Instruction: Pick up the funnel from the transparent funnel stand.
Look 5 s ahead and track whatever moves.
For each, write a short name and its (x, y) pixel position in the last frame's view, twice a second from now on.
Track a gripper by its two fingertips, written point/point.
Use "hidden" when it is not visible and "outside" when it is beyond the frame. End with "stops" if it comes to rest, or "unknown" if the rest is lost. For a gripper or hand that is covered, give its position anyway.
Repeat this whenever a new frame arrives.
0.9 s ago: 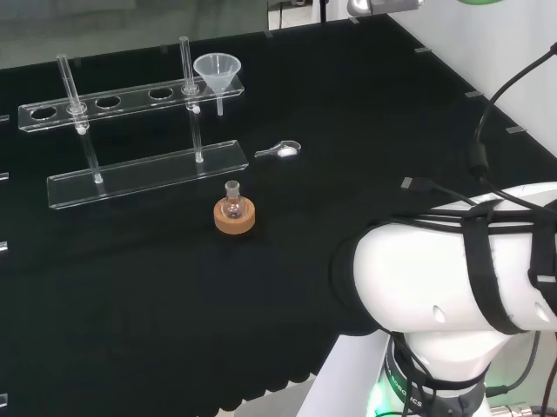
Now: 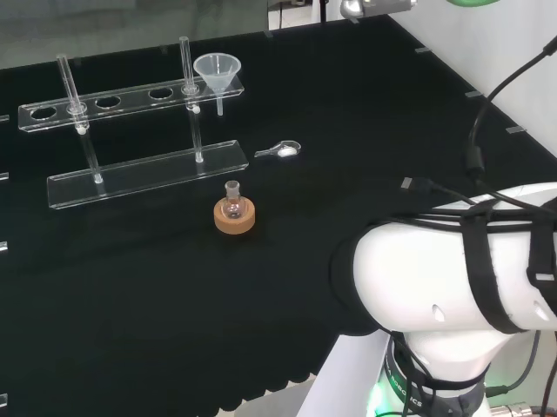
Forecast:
robot gripper: outside outside outside outside (203, 24)/(200, 0) (192, 46)/(191, 17) (197, 66)/(196, 34) (200, 76)/(198, 44) (202, 84)/(200, 51) (203, 86)/(201, 54) (204, 88)/(202, 56)

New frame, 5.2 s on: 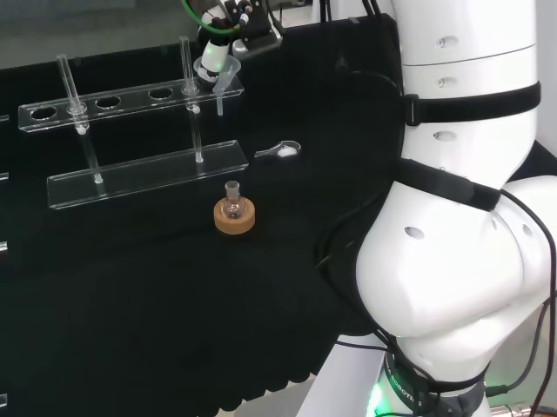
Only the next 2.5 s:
translucent plastic funnel: (218, 75) (218, 75) (218, 75) (215, 66) (206, 45) (198, 24)
robot gripper: (205, 89)/(203, 56) (211, 94)/(209, 63) (217, 97)/(215, 73) (215, 88)/(213, 72) (206, 69)/(205, 54) (198, 50)/(197, 35)

